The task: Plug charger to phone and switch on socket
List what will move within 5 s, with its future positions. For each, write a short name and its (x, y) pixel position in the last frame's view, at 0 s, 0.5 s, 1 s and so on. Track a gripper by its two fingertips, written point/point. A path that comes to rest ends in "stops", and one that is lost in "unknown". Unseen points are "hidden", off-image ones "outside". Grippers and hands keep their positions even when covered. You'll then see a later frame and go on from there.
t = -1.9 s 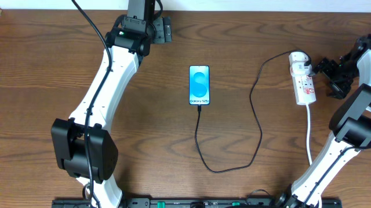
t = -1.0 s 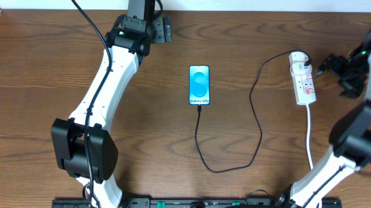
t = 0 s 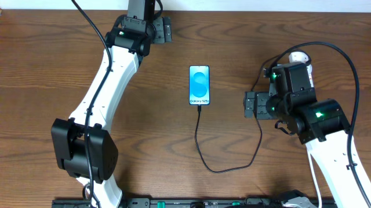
left gripper: (133, 35)/(165, 35) (133, 35)/(165, 35) (133, 35)/(165, 35) (133, 35)/(165, 35) (133, 35)/(165, 35) (133, 35)/(165, 35) (133, 35)/(165, 35) (133, 35)/(165, 35) (133, 35)/(165, 35) (133, 35)/(165, 35) (133, 43)/(165, 43)
right gripper: (250, 105)/(283, 106) (248, 104)/(280, 101) (254, 106)/(287, 101) (263, 110)/(298, 105) (264, 114)/(300, 109) (265, 118)/(301, 113) (265, 120)/(302, 115) (267, 119)/(303, 116) stops

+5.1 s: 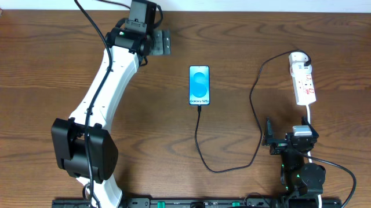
left gripper: (133, 45)/(165, 46) (125, 64)/(158, 66) (107, 91)/(140, 90) (97, 110)/(130, 105) (105, 109)/(138, 111) (105, 112)/(138, 116) (102, 115)/(135, 117) stops

